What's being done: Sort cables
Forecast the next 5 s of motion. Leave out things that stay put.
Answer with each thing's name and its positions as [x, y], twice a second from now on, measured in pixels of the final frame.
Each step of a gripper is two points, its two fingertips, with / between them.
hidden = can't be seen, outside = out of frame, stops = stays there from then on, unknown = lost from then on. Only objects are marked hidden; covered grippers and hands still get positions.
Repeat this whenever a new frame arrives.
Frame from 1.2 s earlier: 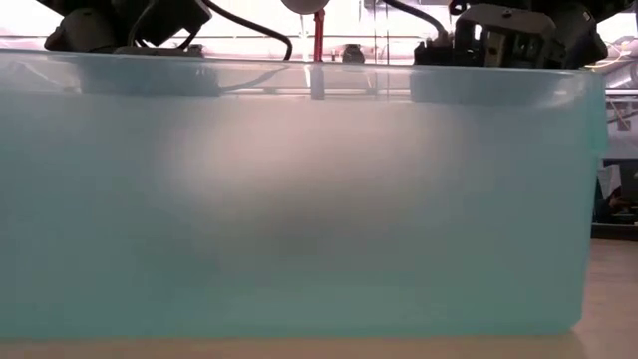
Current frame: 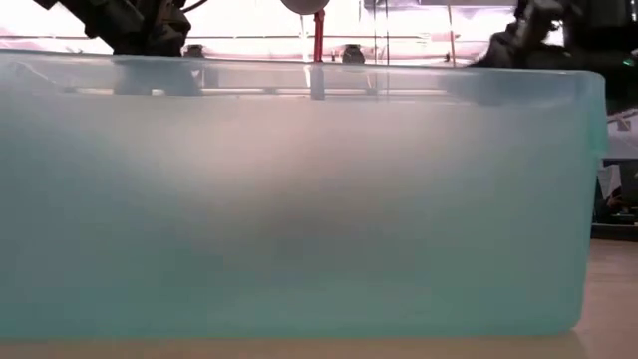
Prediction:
left gripper: [199, 177]/[174, 179] [194, 175]/[169, 177] [194, 175]/[169, 177] [194, 175]/[169, 177] [190, 175]/[165, 177] [154, 190]/[117, 193] [133, 210]/[89, 213] [138, 222]/[97, 225] [131, 228]/[103, 231] [125, 231]/[105, 233] [125, 231]/[105, 233]
right gripper: [464, 175]/[498, 179] [469, 184]/[503, 189] [498, 209]/[533, 214] [503, 206]/[534, 211] [502, 202]/[532, 207] [501, 201]/[531, 206] [501, 201]/[531, 206] [501, 201]/[531, 206] [500, 201]/[530, 206] [497, 202]/[525, 207] [493, 204]/[518, 209]

